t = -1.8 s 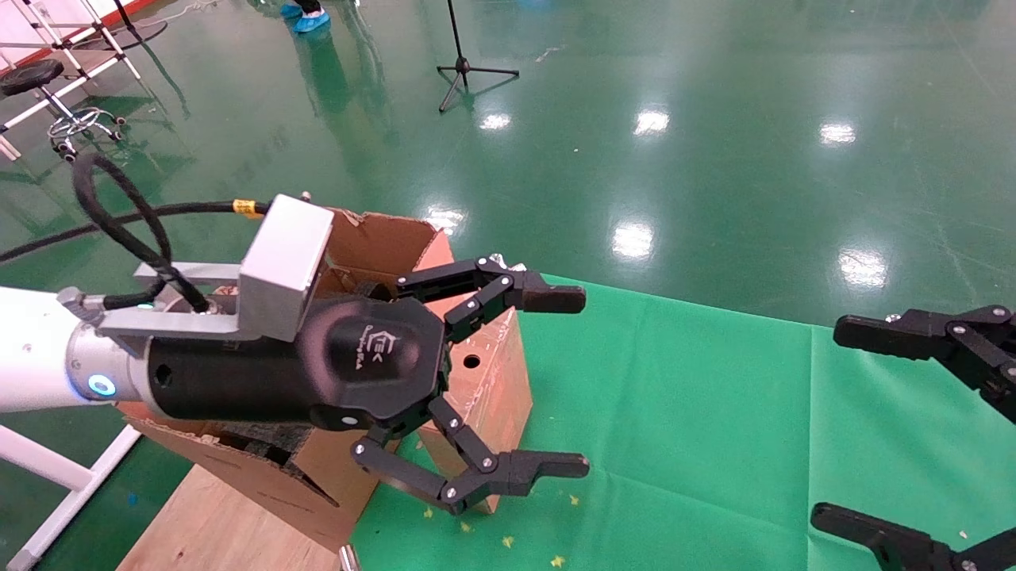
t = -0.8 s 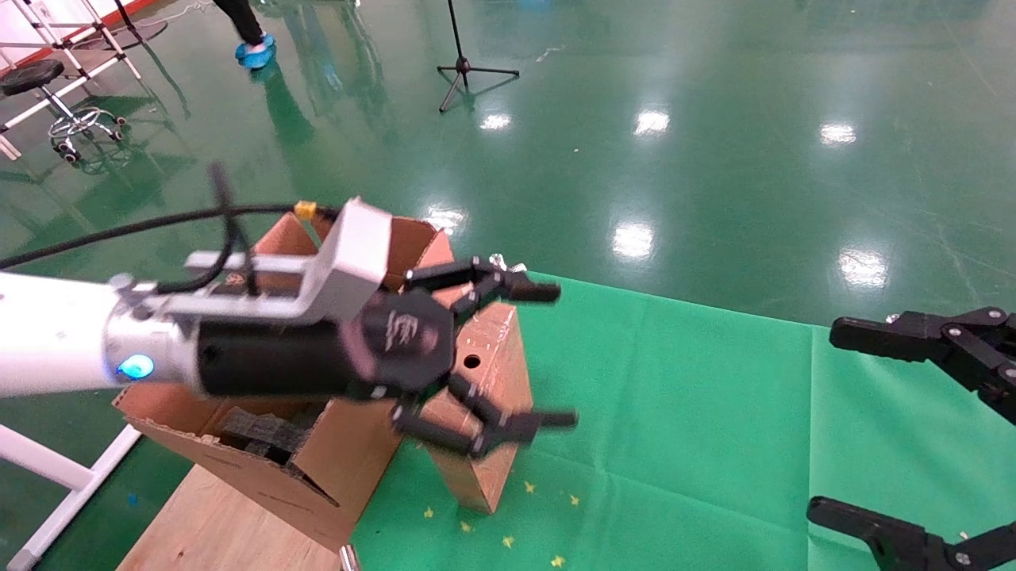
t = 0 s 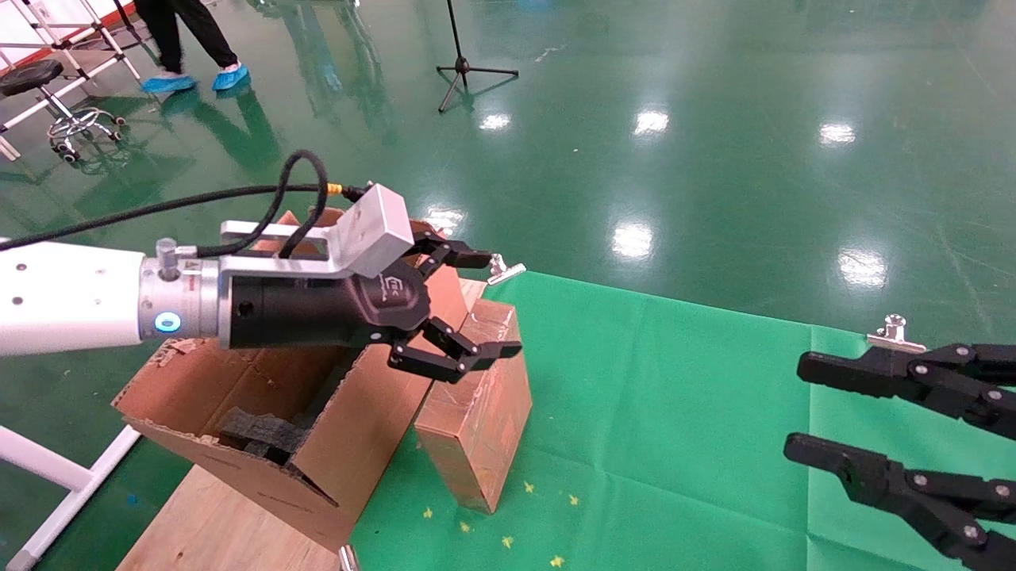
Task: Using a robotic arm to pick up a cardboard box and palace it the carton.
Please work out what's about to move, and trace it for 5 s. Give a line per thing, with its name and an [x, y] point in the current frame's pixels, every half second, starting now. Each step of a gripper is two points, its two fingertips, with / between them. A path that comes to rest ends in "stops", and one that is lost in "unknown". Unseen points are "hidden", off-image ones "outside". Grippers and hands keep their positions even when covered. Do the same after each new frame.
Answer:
small cardboard box: [475, 404] [475, 404] [475, 404] [475, 404] [474, 404] [471, 404] [471, 392] [419, 286] [295, 216] [242, 301] [247, 326]
robot's left gripper: [511, 344]/[492, 270] [499, 332]/[473, 273] [498, 365]/[461, 321] [500, 396]/[462, 352] [498, 393]/[459, 349] [498, 391]/[464, 353] [495, 382]/[472, 356] [462, 283]/[451, 270] [294, 174]/[282, 166] [240, 265]/[230, 259] [239, 275]/[228, 268]
robot's right gripper: [952, 509]/[959, 414] [941, 472]/[944, 441] [941, 460]/[942, 451] [941, 460]/[942, 452] [941, 461]/[942, 450] [943, 481]/[947, 433] [958, 521]/[966, 407] [982, 559]/[990, 390] outside/[1001, 385] stops

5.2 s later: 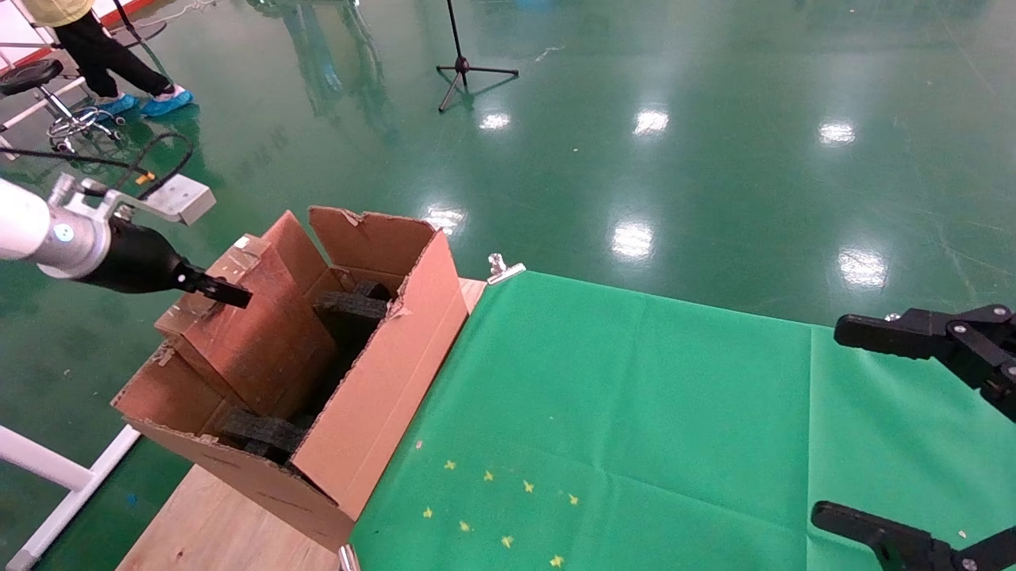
small cardboard box: [254, 333] [253, 343] [257, 358] [272, 378] [280, 389] [283, 391] [301, 398] [321, 409] stops
robot's left gripper: [242, 286]/[231, 280] [243, 304]/[233, 298] [247, 319]/[237, 314] [261, 344]/[252, 340] [274, 356]/[265, 353] [276, 360]/[266, 356] [282, 346]/[260, 338] [294, 255]/[255, 243] [279, 197]/[233, 178] [328, 206]/[286, 181] [413, 233]/[380, 195]

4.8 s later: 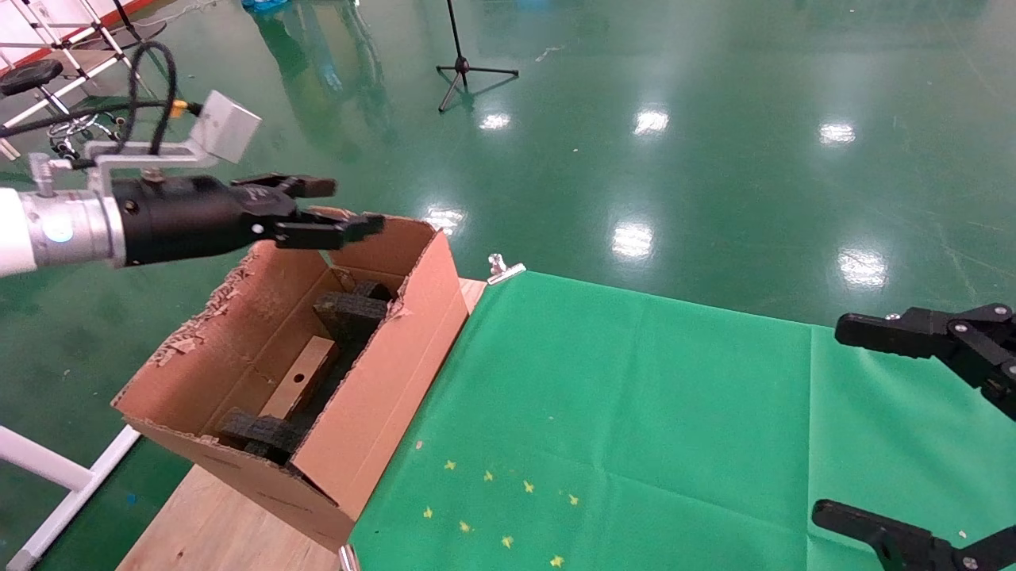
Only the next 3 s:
robot's left gripper: [380, 220]/[344, 188] [459, 259]/[431, 209] [528, 327]/[511, 246] [576, 442]/[575, 308] [581, 467]/[584, 321] [579, 456]/[580, 315] [579, 453]/[579, 314]

